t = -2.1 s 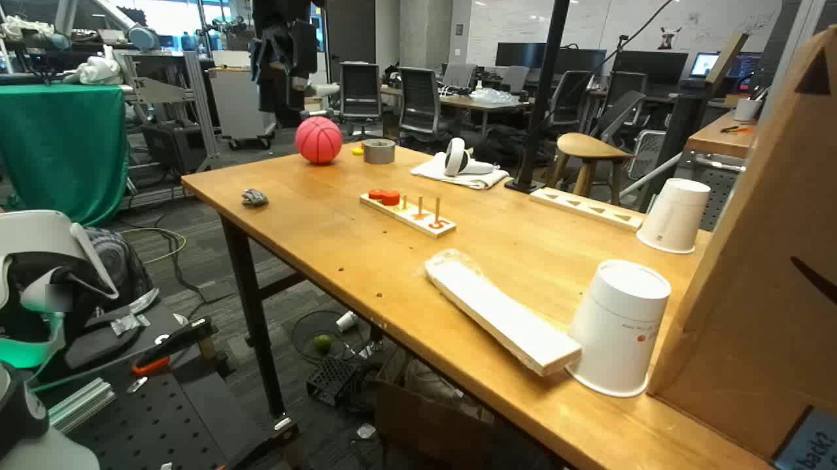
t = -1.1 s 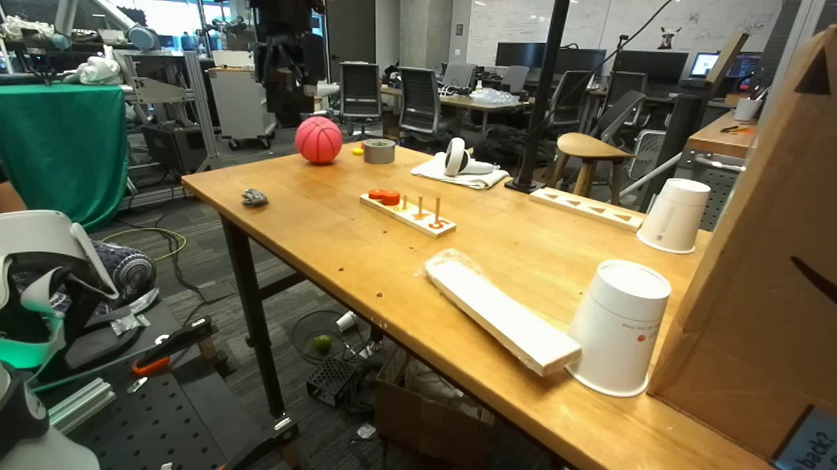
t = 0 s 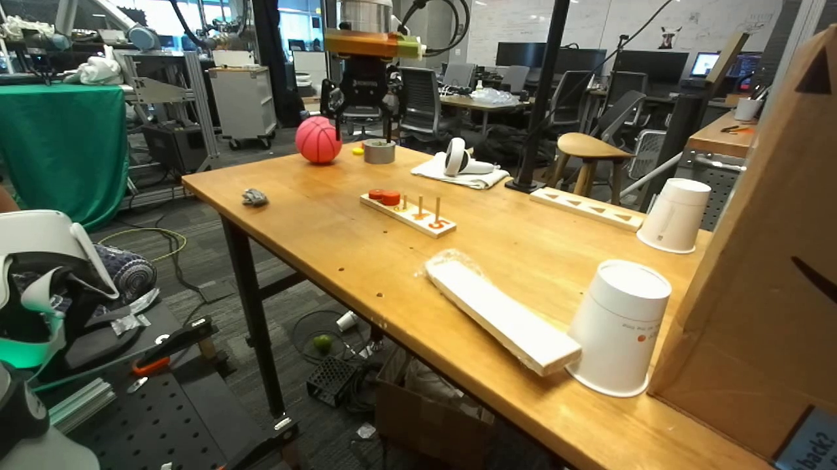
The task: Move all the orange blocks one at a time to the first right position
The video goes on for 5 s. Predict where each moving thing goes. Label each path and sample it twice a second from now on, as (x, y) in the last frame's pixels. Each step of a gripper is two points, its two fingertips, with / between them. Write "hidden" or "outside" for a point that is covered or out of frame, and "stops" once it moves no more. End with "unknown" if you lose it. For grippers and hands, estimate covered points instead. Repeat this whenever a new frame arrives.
gripper: (387, 142)/(341, 141) (388, 151)/(345, 152) (386, 152)/(345, 154) (398, 151)/(362, 158) (411, 168)/(377, 174) (406, 177)/(373, 183) (411, 182)/(378, 189) (411, 187)/(378, 194) (412, 188)/(379, 196) (409, 192)/(382, 198) (403, 197)/(388, 200)

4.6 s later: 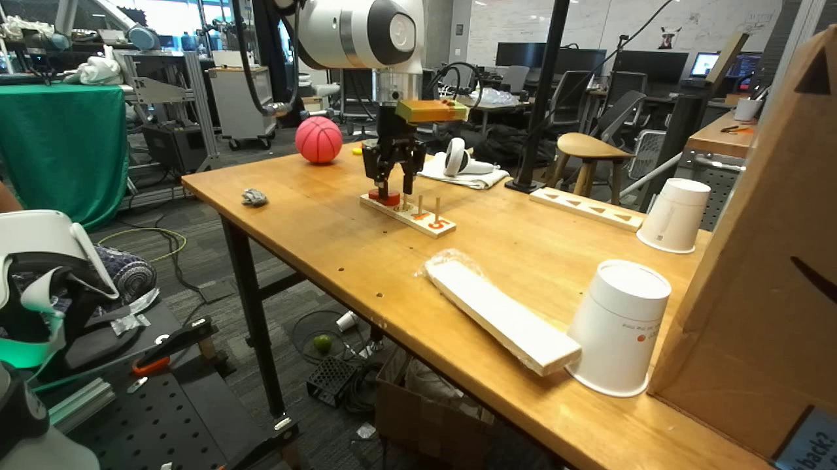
orange ring block: (391, 195) (395, 193) (404, 185) (418, 183) (432, 182) (445, 182) (444, 188) (444, 194) (443, 205) (441, 221) (441, 221)
gripper: (407, 194)/(384, 199) (403, 197)/(389, 200) (411, 188)/(397, 192) (445, 183)/(428, 187) (461, 187)/(441, 189) (456, 188)/(436, 190) (452, 199)/(431, 201) (455, 201)/(435, 203) (455, 202)/(432, 205) (457, 172)/(416, 181) (408, 157)/(376, 168)

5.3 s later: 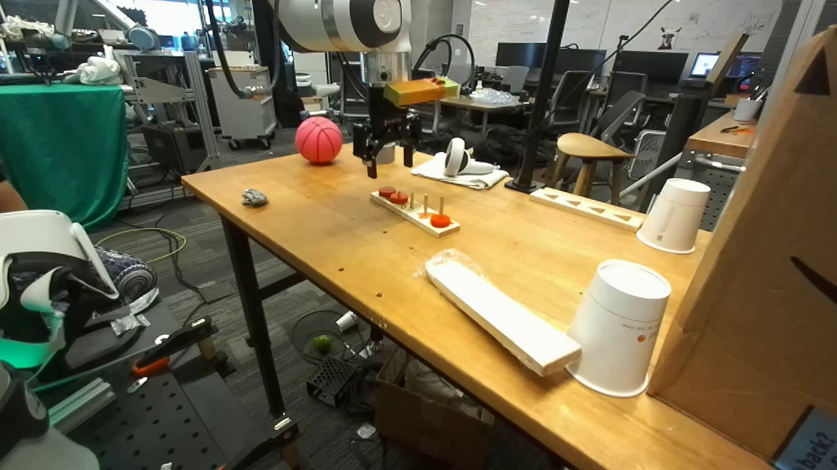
orange ring block: (399, 198) (399, 198) (399, 198) (400, 198) (400, 198) (419, 185) (446, 172) (449, 183) (451, 193) stops
gripper: (407, 167)/(374, 177) (412, 185)/(379, 195) (413, 189)/(380, 198) (408, 195)/(388, 201) (407, 197)/(392, 201) (426, 181)/(411, 186) (456, 172)/(439, 176) (464, 185)/(444, 188) (460, 195)/(440, 197) stops

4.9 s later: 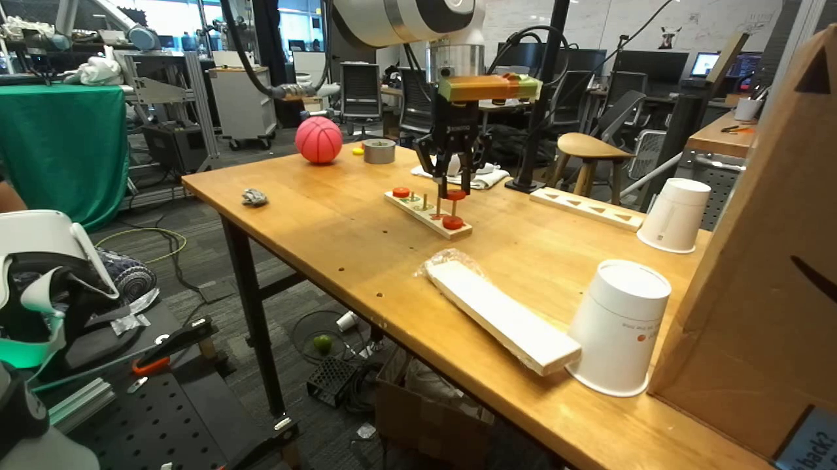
orange ring block: (456, 195) (455, 195) (449, 206) (448, 216) stops
orange ring block: (402, 192) (402, 192) (402, 193) (402, 193) (402, 193) (402, 193) (402, 193) (402, 193) (407, 193) (410, 191) (438, 171)
gripper: (464, 195)/(445, 199) (464, 195)/(445, 198) (459, 209)/(438, 210) (463, 191)/(420, 195) (420, 173)/(383, 180) (413, 175)/(379, 183) (418, 181)/(386, 188) (418, 185)/(390, 192) (412, 191)/(398, 194) (415, 188)/(400, 192) (445, 171)/(428, 175)

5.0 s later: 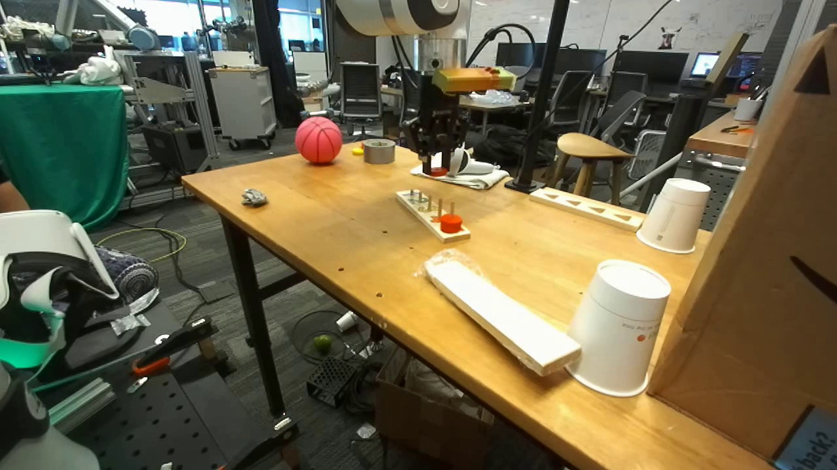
orange ring block: (438, 171) (447, 180) (448, 188) (448, 196) (454, 197) (455, 197) (460, 198) (459, 199) (458, 200) (453, 198) (447, 196)
gripper: (445, 171)/(428, 175) (461, 180)/(442, 182) (458, 189)/(437, 190) (457, 198)/(436, 200) (462, 197)/(442, 200) (464, 197)/(444, 200) (469, 198)/(448, 201) (468, 199)/(447, 202) (466, 200)/(445, 203) (461, 198)/(441, 201) (455, 196)/(435, 198)

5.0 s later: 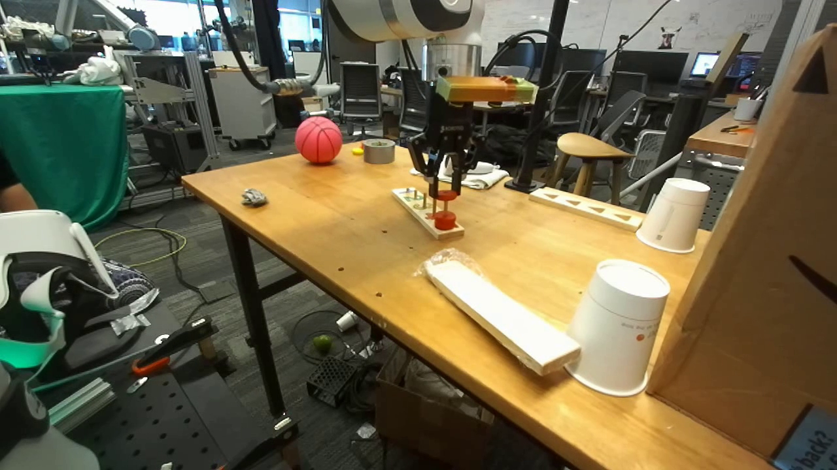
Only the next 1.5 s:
gripper: (455, 196)/(435, 198) (455, 204)/(423, 207) (455, 173)/(414, 179) (453, 169)/(412, 175)

